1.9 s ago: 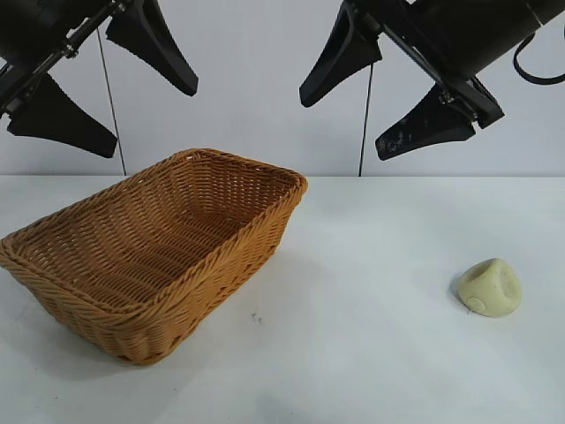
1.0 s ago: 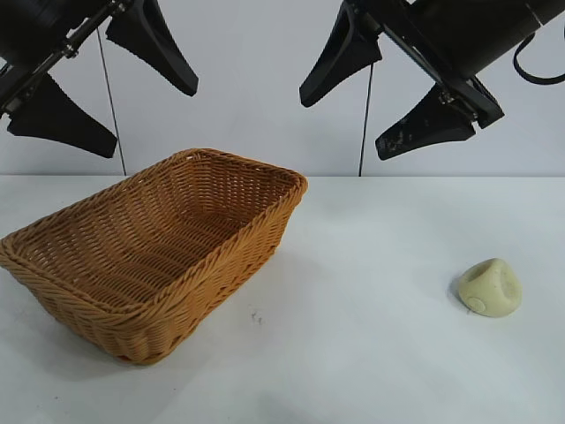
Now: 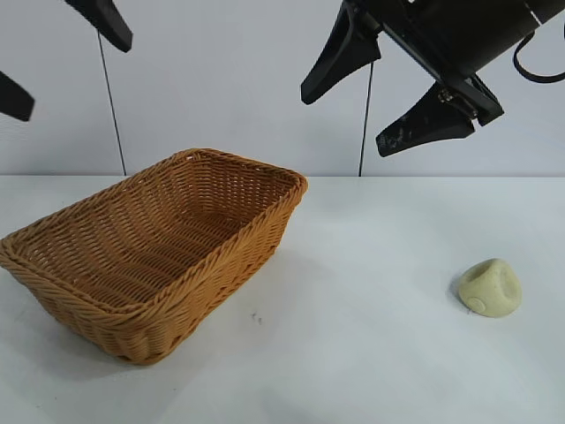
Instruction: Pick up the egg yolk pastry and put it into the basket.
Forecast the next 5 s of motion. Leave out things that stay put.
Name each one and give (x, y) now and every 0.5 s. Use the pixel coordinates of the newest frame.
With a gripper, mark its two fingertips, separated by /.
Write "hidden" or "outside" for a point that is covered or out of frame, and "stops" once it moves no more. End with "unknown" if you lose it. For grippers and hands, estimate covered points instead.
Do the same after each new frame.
brown wicker basket: (154, 253) (154, 253) (154, 253) (154, 253) (161, 253) (165, 230) (187, 225) (213, 246) (223, 256) (222, 256) (222, 251)
robot's left gripper: (45, 114)/(114, 69) outside/(46, 195) (2, 294)/(76, 241) (40, 356)/(103, 306) (71, 345)/(92, 328) (53, 315)/(66, 306) (69, 257)/(82, 251) (100, 265)/(112, 262) (115, 285)/(127, 282) (110, 291)/(147, 281) (97, 224)/(154, 208)

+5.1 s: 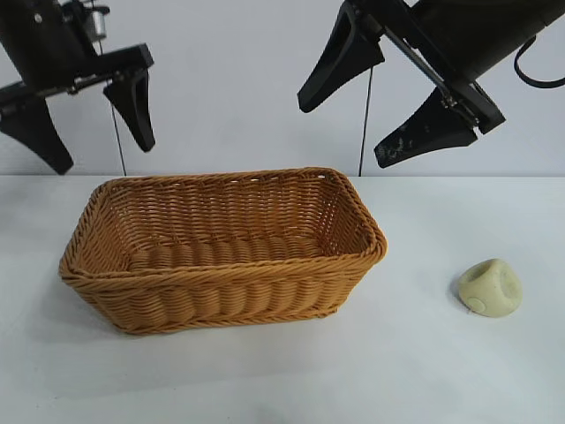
robot's left gripper: (89, 184)/(146, 170) (13, 140)/(75, 138) outside outside outside stops
robot's right gripper: (333, 129)/(381, 157) (333, 129)/(381, 157) (333, 129)/(381, 157) (333, 129)/(381, 158) (333, 129)/(381, 158) (333, 129)/(381, 158) (333, 129)/(381, 158) (333, 129)/(381, 158) (333, 129)/(381, 158) (340, 136)/(388, 161) (468, 146)/(527, 143)

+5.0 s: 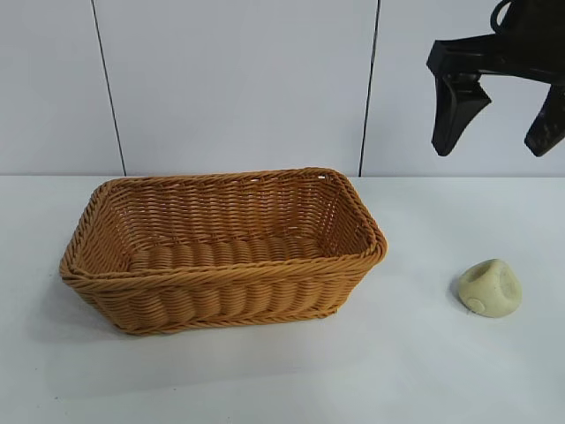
pale yellow egg yolk pastry: (489, 288) (490, 288) (491, 290) (491, 258) (495, 142) (393, 118) (256, 104) (218, 187) (221, 255) stops
robot's right gripper: (468, 146)/(527, 143) (497, 232)/(553, 230) (468, 298)/(518, 299) (493, 289)/(505, 288) (498, 150)/(509, 150) (409, 117)/(420, 117) (257, 105)/(269, 105) (217, 189)/(228, 189) (207, 235)/(250, 229) (258, 168)/(308, 157) (377, 143)/(425, 135)

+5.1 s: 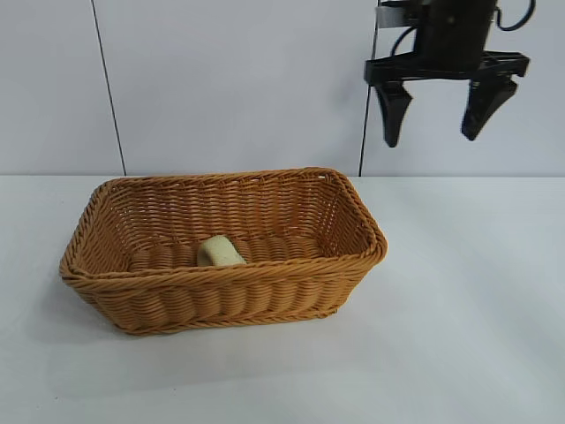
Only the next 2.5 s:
robot's right gripper: (417, 138)/(466, 131) (492, 134)/(544, 129) (556, 181)/outside outside stops

